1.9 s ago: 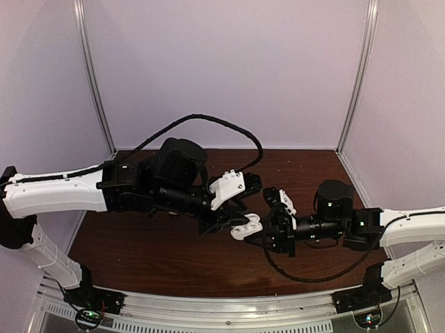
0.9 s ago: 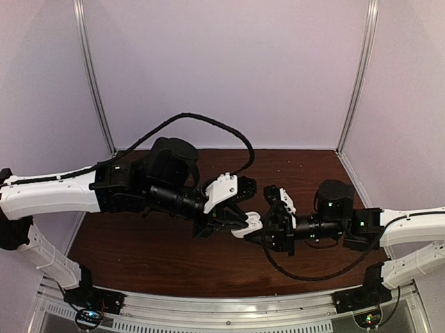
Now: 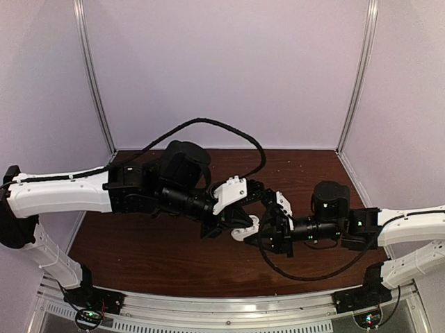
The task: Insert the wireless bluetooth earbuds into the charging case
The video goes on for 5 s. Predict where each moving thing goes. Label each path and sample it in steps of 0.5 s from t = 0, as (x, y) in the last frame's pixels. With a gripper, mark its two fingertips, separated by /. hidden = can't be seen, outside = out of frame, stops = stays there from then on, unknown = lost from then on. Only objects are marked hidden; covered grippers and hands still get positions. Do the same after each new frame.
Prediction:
robot's left gripper: (251, 224)/(251, 225) (251, 225)/(252, 227) (231, 198)/(232, 208) (234, 210)/(235, 218) (242, 223)/(242, 228) (241, 221)/(240, 234) (232, 211)/(232, 217) (240, 222)/(241, 229) (242, 222)/(242, 226) (242, 223)/(243, 225) (244, 229)/(244, 230)

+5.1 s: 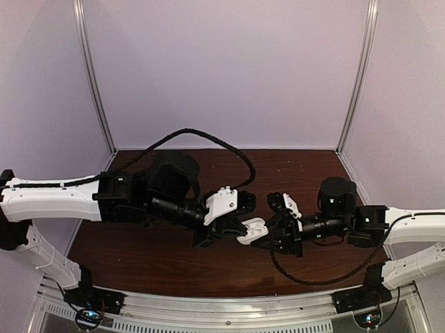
white earbud charging case: (252, 231) (253, 233) (254, 228) (254, 226) (252, 230) (250, 235) (247, 231) (241, 225) (219, 221) (204, 213) (206, 221)
robot's left gripper: (245, 231)/(245, 232) (247, 235)/(247, 236) (247, 229)/(247, 231) (238, 214)/(239, 226) (222, 198)/(225, 208) (243, 217)/(243, 227) (243, 216)/(245, 229) (195, 177)/(209, 206) (172, 171)/(192, 189) (163, 173)/(185, 189) (160, 171)/(182, 186)
robot's right gripper: (251, 245)/(251, 237) (253, 247)/(252, 239) (254, 244)/(253, 236) (253, 238)/(252, 230) (252, 241)/(251, 233) (249, 243)/(247, 235) (249, 246)/(247, 239) (238, 233)/(239, 229) (213, 226)/(216, 224) (203, 217)/(206, 216) (201, 217)/(213, 214)

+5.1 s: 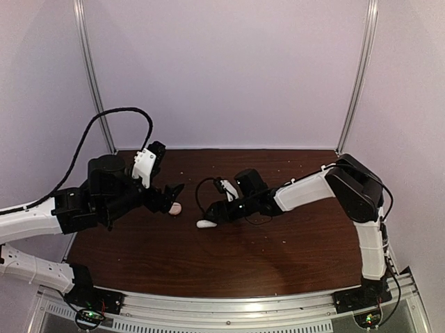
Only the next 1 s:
white earbud charging case: (207, 223) (207, 229) (208, 233)
robot's left gripper: (160, 170)/(183, 185) (159, 163)/(184, 175) (160, 179)/(181, 182)
robot's right gripper: (205, 216)/(220, 213) (239, 186)/(257, 184) (285, 173)/(306, 173)

